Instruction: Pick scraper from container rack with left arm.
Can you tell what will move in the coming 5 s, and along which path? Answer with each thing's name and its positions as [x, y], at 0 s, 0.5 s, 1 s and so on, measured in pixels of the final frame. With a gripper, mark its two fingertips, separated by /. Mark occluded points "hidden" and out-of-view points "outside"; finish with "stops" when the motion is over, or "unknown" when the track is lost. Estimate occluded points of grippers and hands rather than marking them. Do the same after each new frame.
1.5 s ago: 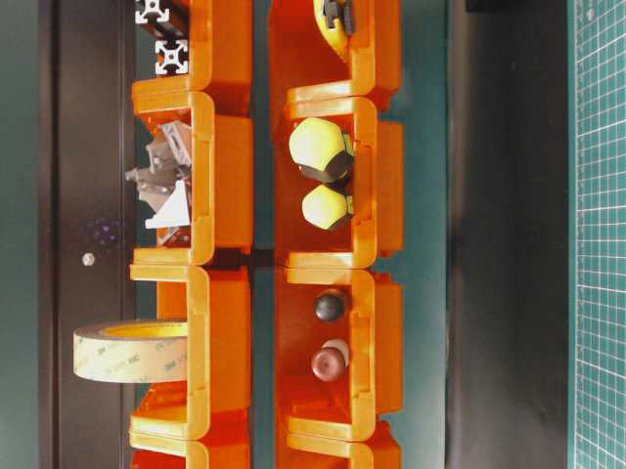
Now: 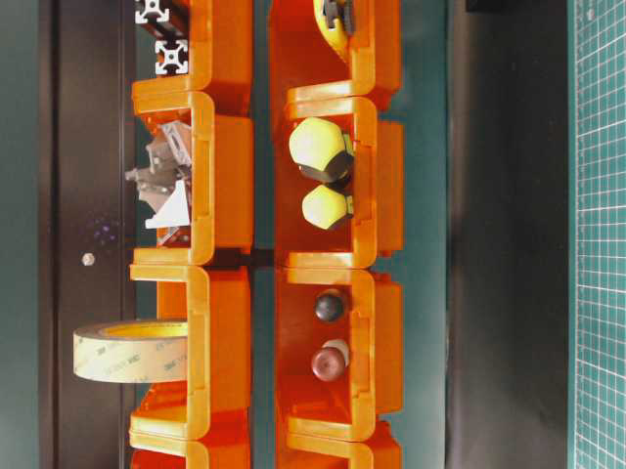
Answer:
scraper with wooden handle: hidden hidden hidden hidden hidden hidden [291, 456] [323, 354] [408, 221] [463, 191] [514, 181]
black two-finger gripper: outside outside outside outside outside outside outside outside [269, 266]/[323, 280] [343, 222]/[394, 233] [341, 179]/[446, 231]

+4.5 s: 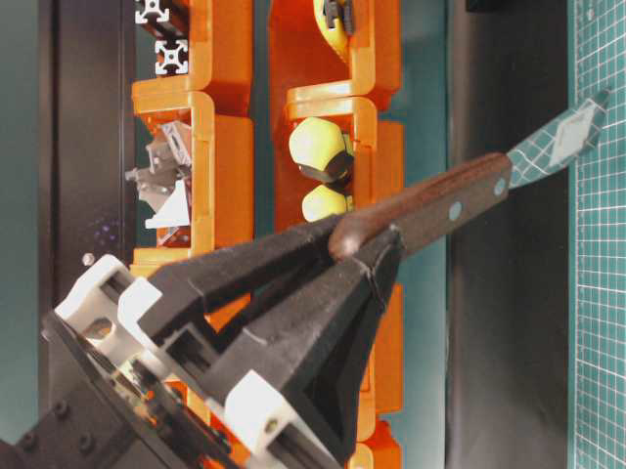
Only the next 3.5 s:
scraper with wooden handle: [465, 191] [514, 181] [543, 200] hidden [624, 149] stops
black two-finger gripper: [344, 221]/[395, 232] [342, 180]/[447, 231] [373, 244]/[483, 258] [475, 309]/[497, 328] outside outside outside outside

